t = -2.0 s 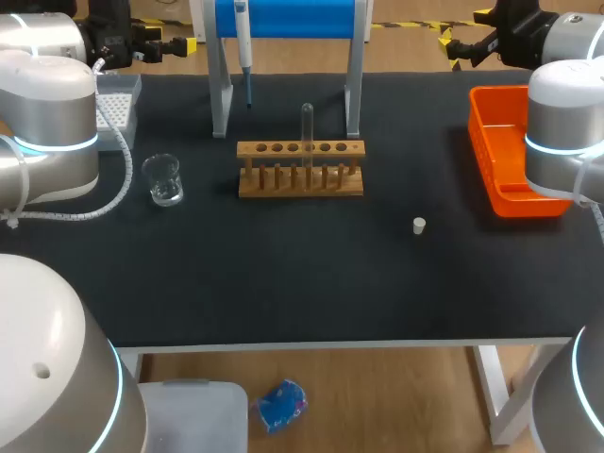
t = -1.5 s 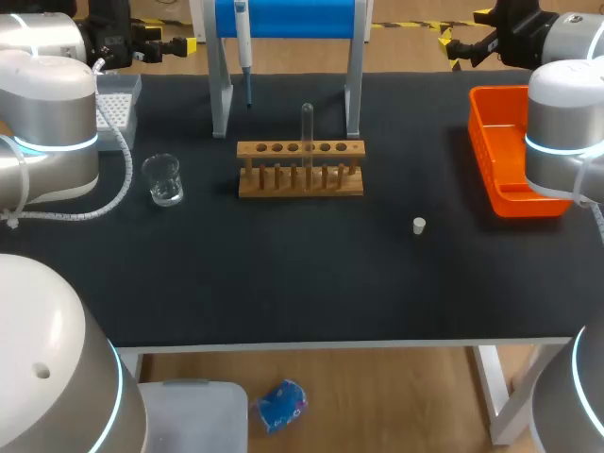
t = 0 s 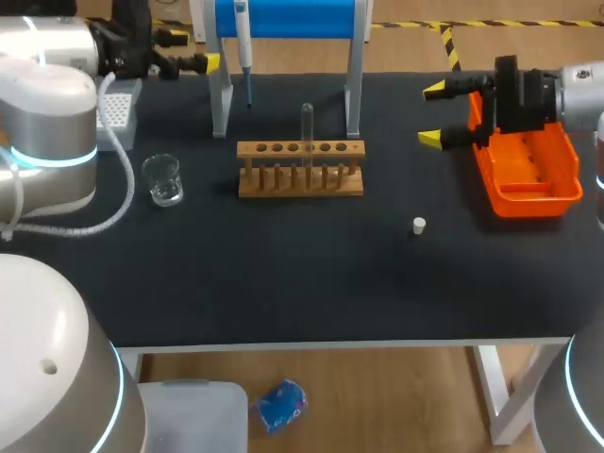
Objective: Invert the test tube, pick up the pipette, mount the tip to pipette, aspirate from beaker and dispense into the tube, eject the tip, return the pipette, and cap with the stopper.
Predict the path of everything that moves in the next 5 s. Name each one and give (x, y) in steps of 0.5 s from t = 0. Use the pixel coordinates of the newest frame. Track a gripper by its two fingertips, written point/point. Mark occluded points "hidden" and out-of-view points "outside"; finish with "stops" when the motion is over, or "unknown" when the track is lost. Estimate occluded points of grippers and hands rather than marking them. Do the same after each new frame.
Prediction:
robot's left gripper: (190, 40)/(217, 59) (206, 101)/(233, 125) (203, 105)/(227, 129) (223, 123)/(247, 151) (225, 132)/(252, 158) stops
robot's right gripper: (415, 136)/(419, 99) (415, 136)/(419, 98) (415, 136)/(419, 98) (415, 136)/(419, 98) (415, 136)/(419, 98) (378, 133)/(377, 96) (325, 130)/(319, 97) (304, 136)/(300, 106) (299, 141)/(295, 111) (296, 130)/(295, 123) (297, 127)/(296, 120)

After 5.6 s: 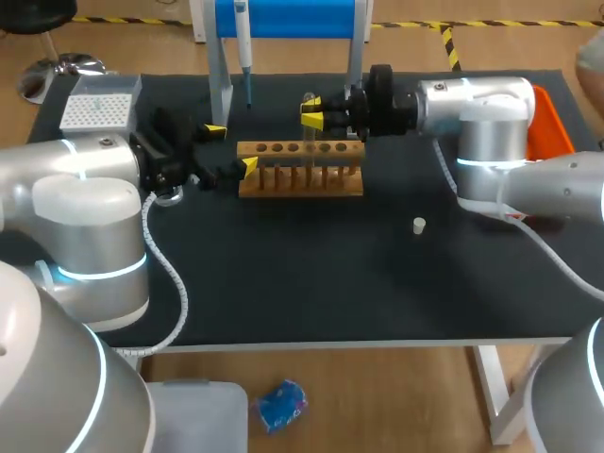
clear glass test tube: (309, 137) (309, 130) (310, 123) (313, 115) (316, 115) (318, 119) (324, 126) (328, 128) (331, 135) (336, 136) (333, 143)
robot's right gripper: (298, 118)/(297, 112) (297, 111)/(296, 105) (299, 102)/(298, 95) (305, 90)/(304, 83) (306, 90)/(306, 83) (308, 86)/(308, 82) (312, 94)/(313, 93) (314, 91)/(315, 92) (321, 98)/(320, 104) (321, 99)/(320, 107) (317, 110)/(316, 118)

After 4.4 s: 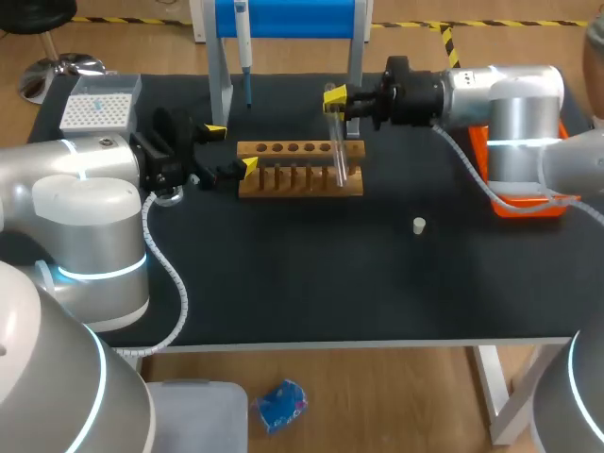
robot's left gripper: (227, 133)/(255, 159) (227, 133)/(255, 159) (227, 133)/(255, 159) (227, 133)/(255, 159) (227, 133)/(255, 159) (251, 134)/(277, 173) (257, 133)/(285, 176) (284, 128)/(300, 180) (299, 135)/(297, 181) (318, 136)/(312, 177) (348, 142)/(342, 181)
robot's right gripper: (321, 99)/(320, 107) (317, 111)/(316, 119) (318, 111)/(317, 119) (321, 103)/(320, 111) stops

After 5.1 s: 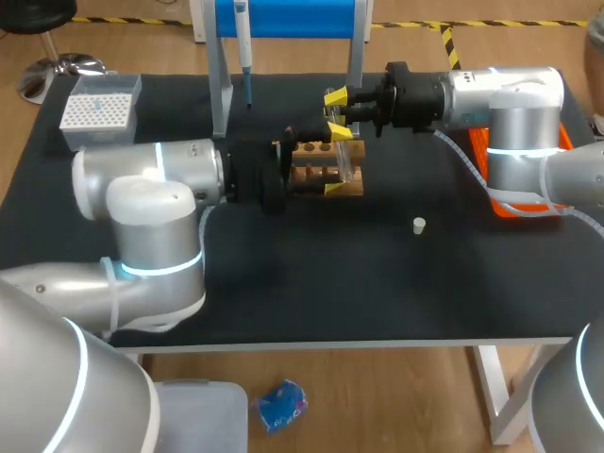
robot's left gripper: (352, 139)/(346, 179) (361, 128)/(353, 165) (359, 133)/(353, 166) (357, 147)/(356, 155) stops
robot's right gripper: (321, 102)/(321, 111) (321, 102)/(321, 111) (321, 102)/(321, 111) (321, 101)/(321, 110) (322, 89)/(320, 122) (328, 87)/(328, 116) (376, 105)/(379, 112) (373, 118)/(382, 103) (373, 155)/(378, 121) (380, 157)/(374, 122) (377, 159)/(370, 124)

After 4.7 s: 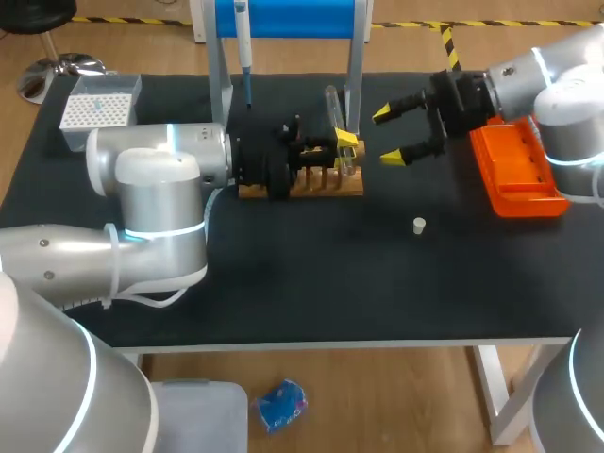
clear glass test tube: (339, 131) (338, 130) (341, 102) (335, 94) (329, 90) (325, 87) (319, 92) (324, 90) (324, 89) (324, 89) (318, 95)
robot's left gripper: (357, 145)/(356, 154) (356, 141)/(354, 150) (364, 87)/(363, 100) (353, 83)/(351, 95) (348, 79)/(348, 89) (342, 70)/(343, 80) (333, 66)/(336, 74) (335, 65)/(339, 73) (336, 67)/(340, 74) (333, 62)/(337, 68) (326, 68)/(330, 74)

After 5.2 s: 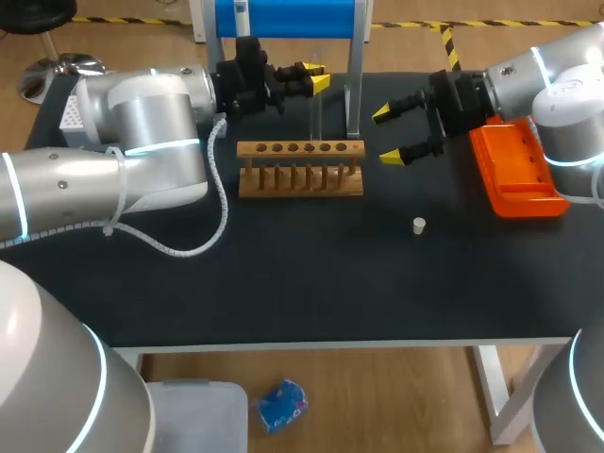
clear glass test tube: (316, 97) (314, 102) (312, 107) (310, 111) (308, 119) (308, 126) (309, 130) (310, 135) stops
robot's left gripper: (325, 71)/(329, 77) (323, 75)/(326, 80) (320, 78)/(324, 84) (319, 86)/(322, 92) (317, 94)/(321, 100) (315, 102)/(319, 107) (318, 106)/(322, 112) (317, 110)/(321, 116) (311, 102)/(324, 122) (296, 63)/(313, 95) (264, 53)/(281, 88)

